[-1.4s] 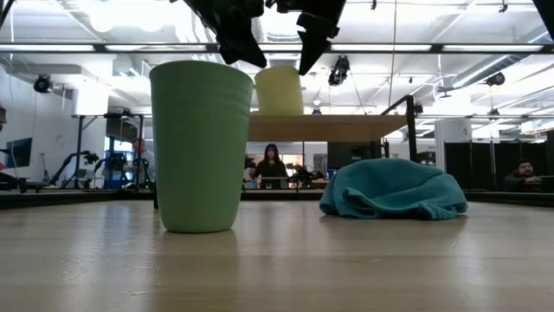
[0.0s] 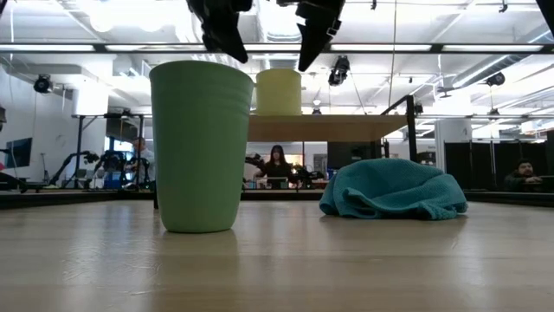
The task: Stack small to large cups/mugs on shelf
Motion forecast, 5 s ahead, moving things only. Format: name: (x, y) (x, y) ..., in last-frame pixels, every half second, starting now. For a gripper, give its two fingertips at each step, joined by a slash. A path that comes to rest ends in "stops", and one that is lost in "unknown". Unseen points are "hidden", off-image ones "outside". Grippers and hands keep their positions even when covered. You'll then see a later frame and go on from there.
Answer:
yellow mug: (277, 92) (277, 92) (277, 92) (277, 92) (284, 93) stops
robot's left gripper: (244, 60)/(244, 59) (253, 74)/(253, 72) (250, 78)/(251, 76) (247, 79)/(247, 78) (251, 85)/(252, 83) (257, 73)/(257, 71) (257, 66)/(258, 64) (247, 37)/(246, 31) outside outside outside
robot's right gripper: (301, 70)/(302, 69) (300, 69)/(301, 69) (297, 67)/(298, 67) (297, 67)/(298, 67) (297, 67)/(298, 67) (298, 69)/(298, 69) (303, 58)/(304, 58) (313, 28)/(314, 30) (323, 14)/(317, 19) outside outside

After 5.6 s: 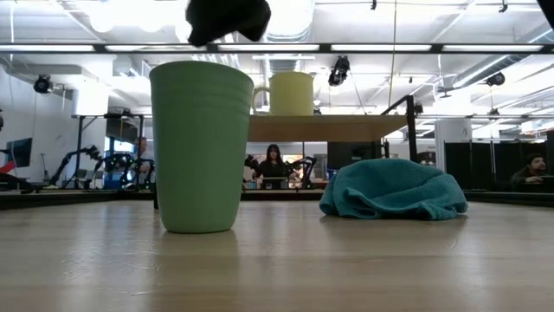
tall green cup: (200, 145) (200, 145) (202, 145) (211, 145) (256, 117) (313, 75) (354, 47) (355, 62) (356, 74) (356, 77) (356, 79)
robot's right gripper: (190, 16)/(192, 34) (218, 44)/(219, 60) (225, 58)/(225, 71) (220, 73)/(220, 83) (261, 94)/(261, 94) outside (353, 16)/(353, 17) (350, 40)/(350, 40) (351, 45)/(351, 45) (351, 48)/(351, 48) (352, 52)/(352, 52)

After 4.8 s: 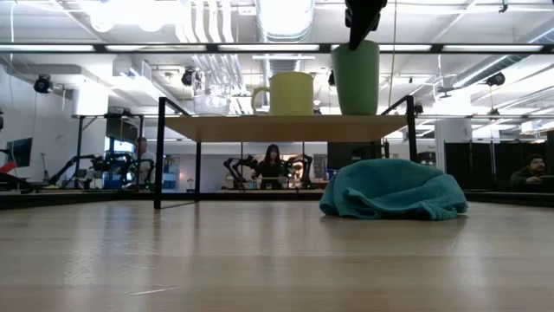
robot's right gripper: (352, 49)/(352, 49) (351, 56)/(351, 56) (346, 56)/(346, 59) (347, 56)/(347, 59) (345, 25)/(346, 29) outside outside outside outside outside outside

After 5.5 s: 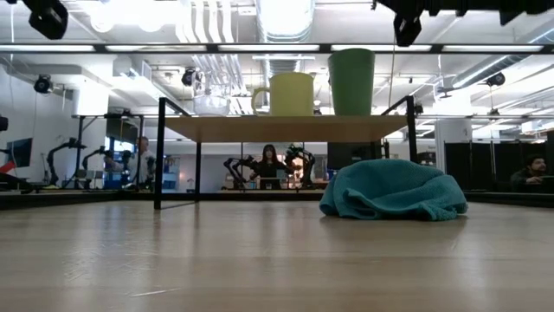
robot's left gripper: outside outside (116, 8)/outside (117, 9)/outside (120, 20)/(110, 6) (132, 46)/(124, 33) (139, 65)/(133, 54) stops
robot's right gripper: outside outside outside outside/(417, 2) (442, 19)/(433, 28) (442, 20)/(432, 30) (442, 20)/(432, 30) outside/(440, 8) outside outside outside

